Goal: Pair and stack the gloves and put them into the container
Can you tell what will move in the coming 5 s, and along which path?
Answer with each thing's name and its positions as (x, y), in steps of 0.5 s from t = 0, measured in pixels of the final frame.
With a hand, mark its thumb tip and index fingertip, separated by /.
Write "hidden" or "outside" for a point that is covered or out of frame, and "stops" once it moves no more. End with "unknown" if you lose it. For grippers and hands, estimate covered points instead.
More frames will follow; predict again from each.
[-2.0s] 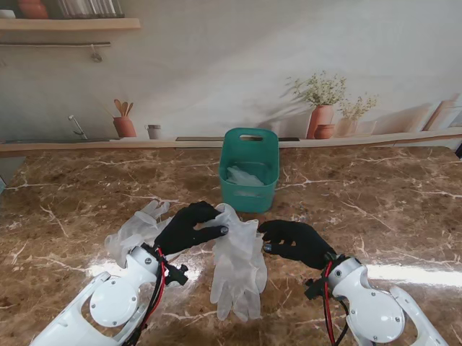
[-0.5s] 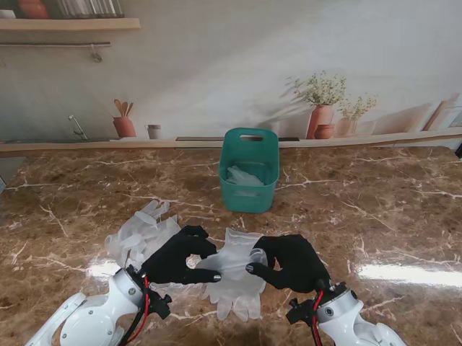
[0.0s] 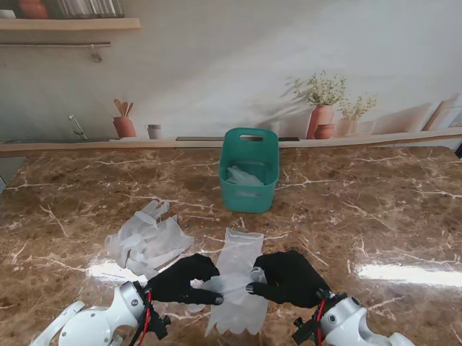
translucent white glove: (233, 299) (234, 290) (231, 287) (233, 289) (233, 289) (233, 288) (233, 290) (233, 294) (232, 296) (233, 294) (234, 292)
left robot hand: (222, 300)/(219, 277) (217, 293)/(217, 265) (216, 280)/(219, 253) (215, 266)/(225, 250) (218, 265)/(227, 250) (223, 267)/(227, 251) (224, 265)/(224, 252) (221, 257)/(229, 255) (224, 254)/(235, 264) (227, 261)/(233, 263) (228, 267)/(230, 262)
right robot hand: (247, 288)/(253, 270) (241, 270)/(248, 251) (242, 265)/(246, 247) (241, 273)/(242, 256) (241, 272)/(242, 255) (242, 268)/(243, 252) (243, 270)/(245, 254) (241, 283)/(240, 267) (239, 293)/(235, 278) (240, 282)/(239, 270) (241, 272)/(243, 261)

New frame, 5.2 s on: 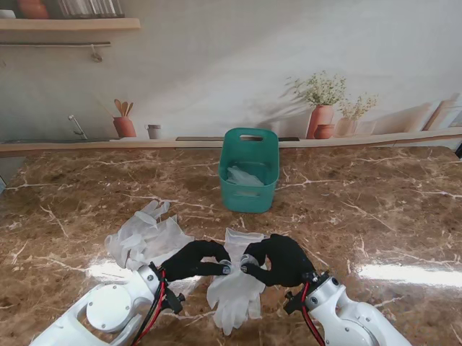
translucent white glove: (234, 291) (235, 289) (235, 290) (235, 290) (236, 284) (235, 278) (235, 277) (235, 277) (235, 278) (239, 270) (244, 257)
translucent white glove: (240, 274) (240, 274) (240, 274) (240, 274) (240, 274) (240, 274) (240, 274) (240, 274) (239, 275) (243, 267) (247, 255)
left robot hand: (229, 270)/(229, 262) (227, 263)/(228, 255) (226, 266)/(227, 258) (226, 264)/(226, 255) (227, 252)/(227, 243) (228, 242)/(230, 233) (219, 246)/(223, 226) (210, 243)/(211, 222) (203, 239)/(203, 218) (201, 236)/(200, 215) (199, 234)/(198, 214)
right robot hand: (242, 267)/(245, 257) (246, 263)/(250, 255) (246, 264)/(251, 256) (242, 258)/(247, 251) (241, 247)/(246, 239) (243, 240)/(249, 231) (246, 241)/(250, 222) (240, 245)/(244, 221) (239, 250)/(239, 227) (245, 241)/(242, 226) (247, 235)/(246, 222)

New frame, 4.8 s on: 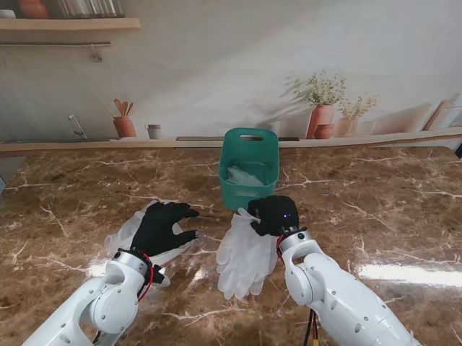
translucent white glove: (245, 253) (241, 264) (238, 275) (238, 276) (239, 277) (240, 273) (242, 261) (244, 262) (246, 263) (247, 246) (247, 230)
translucent white glove: (249, 251) (244, 262) (240, 272) (240, 274) (240, 275) (241, 271) (244, 260) (246, 262) (248, 262) (248, 246) (248, 230)
left robot hand: (200, 234)/(199, 214) (198, 234)/(198, 214) (197, 234)/(197, 213) (193, 233)/(193, 213) (190, 232)/(189, 212) (188, 231)/(188, 211) (190, 231)/(189, 211) stops
right robot hand: (252, 224)/(249, 211) (239, 255)/(242, 241) (227, 284)/(235, 270) (229, 278)/(228, 267) (231, 272)/(221, 264) (235, 262)/(222, 257) (243, 247)/(233, 242) (246, 259)/(234, 240) (249, 271)/(233, 239) (251, 254)/(238, 232) (253, 237)/(242, 225)

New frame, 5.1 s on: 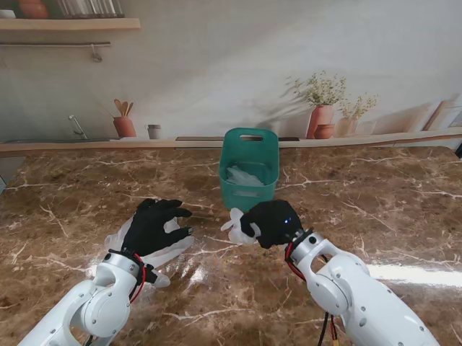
translucent white glove: (247, 227) (244, 172) (241, 154) (244, 152) (244, 171) (242, 177) stops
translucent white glove: (248, 227) (245, 172) (243, 154) (245, 152) (245, 172) (243, 177) stops
left robot hand: (192, 230)/(191, 213) (193, 232)/(192, 214) (192, 232)/(191, 215) (189, 231)/(188, 215) (188, 232)/(187, 215) (189, 231)/(188, 214) (191, 228)/(190, 212) (193, 226)/(195, 210) (175, 234)/(180, 219) (135, 231)/(146, 218) (130, 228)/(145, 213)
right robot hand: (253, 234)/(243, 223) (249, 178)/(240, 166) (245, 157)/(238, 146) (247, 154)/(241, 142) (243, 170)/(243, 159) (248, 174)/(247, 155) (260, 190)/(261, 164) (271, 233)/(274, 206) (274, 238)/(277, 211) (271, 236)/(274, 210) (270, 235)/(273, 209)

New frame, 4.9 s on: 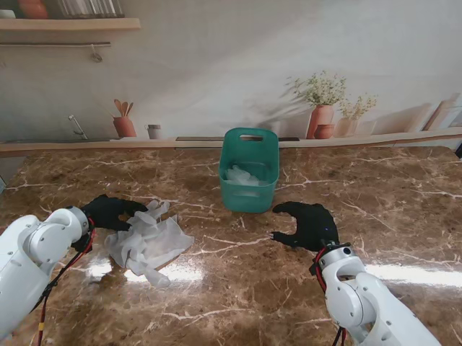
translucent white glove: (135, 233) (135, 233) (134, 234) (133, 233) (132, 232) (141, 226) (180, 210) (212, 217) (223, 219) (224, 221) (225, 223)
left robot hand: (131, 227)/(147, 210) (129, 234)/(134, 226) (126, 244)/(133, 228) (128, 241)/(135, 229) (131, 237)/(137, 229) (140, 217)/(144, 209) (176, 199)/(176, 187) (209, 204)/(207, 192) (219, 208)/(216, 196) (217, 209)/(213, 197) (215, 210)/(211, 199)
right robot hand: (270, 235)/(273, 210) (272, 234)/(275, 208) (272, 234)/(275, 209) (272, 234)/(275, 210) (271, 235)/(274, 210) (268, 234)/(271, 209) (251, 241)/(258, 209) (217, 272)/(222, 240) (215, 262)/(226, 222) (229, 250)/(233, 223) (243, 237)/(240, 223)

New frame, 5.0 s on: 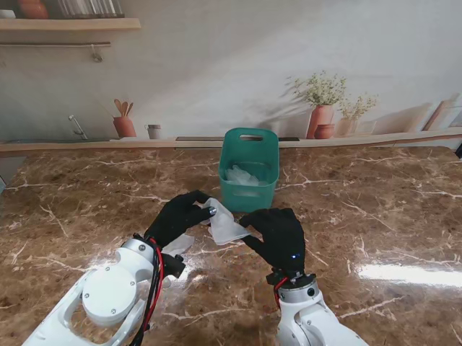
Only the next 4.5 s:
translucent white glove: (225, 223) (240, 245) (245, 254) (241, 255) (236, 273) (231, 302) (235, 296) (243, 281) (250, 274) (250, 273)
left robot hand: (215, 210)/(211, 199) (208, 229)/(212, 202) (213, 247)/(223, 210) (223, 246)/(227, 222) (222, 253)/(220, 244) (215, 281)/(215, 271) (222, 267)/(221, 258) (232, 245)/(229, 236) (238, 240)/(237, 230) (233, 232)/(240, 216)
right robot hand: (243, 237)/(240, 223) (242, 233)/(248, 224) (239, 233)/(248, 226) (240, 243)/(249, 232) (242, 267)/(250, 251) (241, 297)/(246, 278) (247, 279)/(251, 262) (255, 250)/(258, 236) (260, 238)/(261, 225) (265, 234)/(264, 212)

